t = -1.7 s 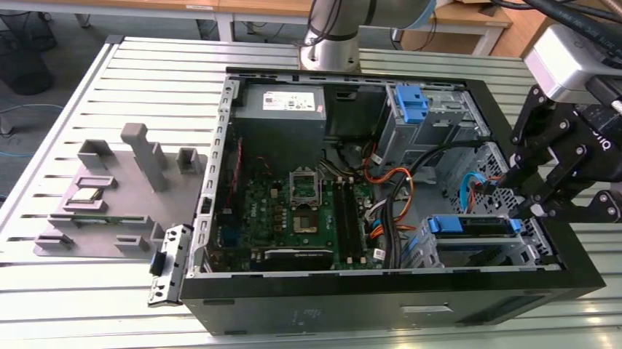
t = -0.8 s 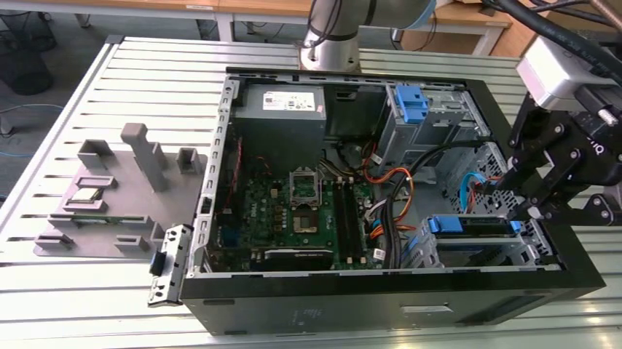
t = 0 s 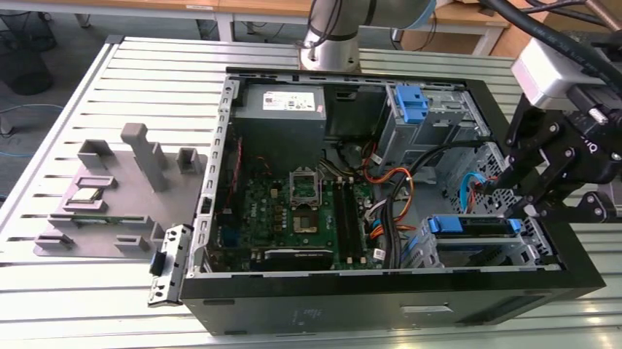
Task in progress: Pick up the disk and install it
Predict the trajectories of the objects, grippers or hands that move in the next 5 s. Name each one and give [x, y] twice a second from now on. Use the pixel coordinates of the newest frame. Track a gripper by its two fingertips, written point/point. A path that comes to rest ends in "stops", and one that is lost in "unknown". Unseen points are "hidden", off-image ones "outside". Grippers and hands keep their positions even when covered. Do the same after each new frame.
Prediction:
gripper: [505, 184]/[518, 212] [505, 184]/[516, 212] [503, 183]/[513, 210] [502, 183]/[512, 211] [502, 182]/[512, 210] [501, 180]/[510, 208] [501, 180]/[510, 208] [501, 180]/[510, 207] [498, 175]/[507, 202] [494, 172]/[503, 199] [493, 174]/[501, 200]

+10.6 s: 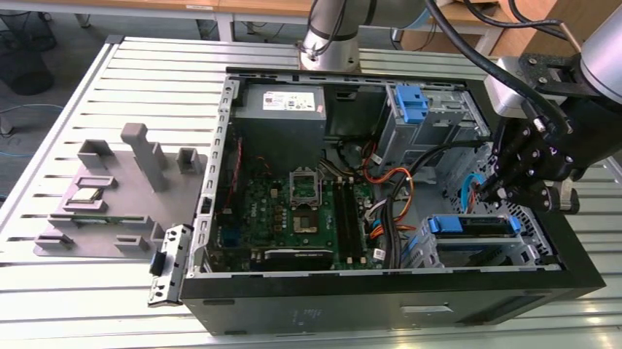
gripper: [493, 189]/[495, 195] [493, 189]/[495, 194] [493, 189]/[495, 194] [495, 190]/[497, 194] [498, 190]/[500, 195] [497, 193]/[498, 198] [495, 197]/[497, 201] [495, 198]/[496, 203] [495, 199]/[497, 204] [495, 204]/[496, 209] [492, 206]/[493, 211]

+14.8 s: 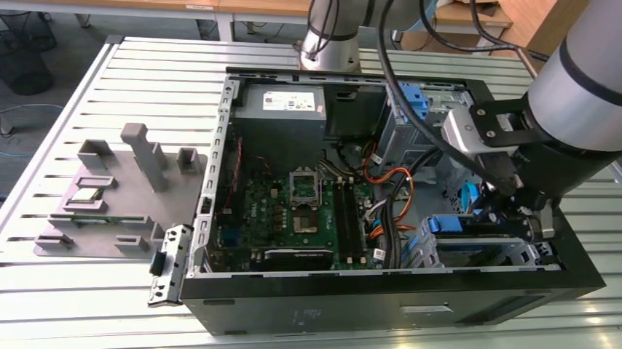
gripper: [486, 206]/[491, 216] [492, 199]/[497, 210] [494, 197]/[498, 208] [490, 198]/[494, 209] [477, 200]/[481, 210] [469, 200]/[472, 211] [470, 200]/[474, 211] [480, 200]/[484, 211] [491, 199]/[495, 210] [498, 199]/[502, 210] [499, 199]/[503, 210]

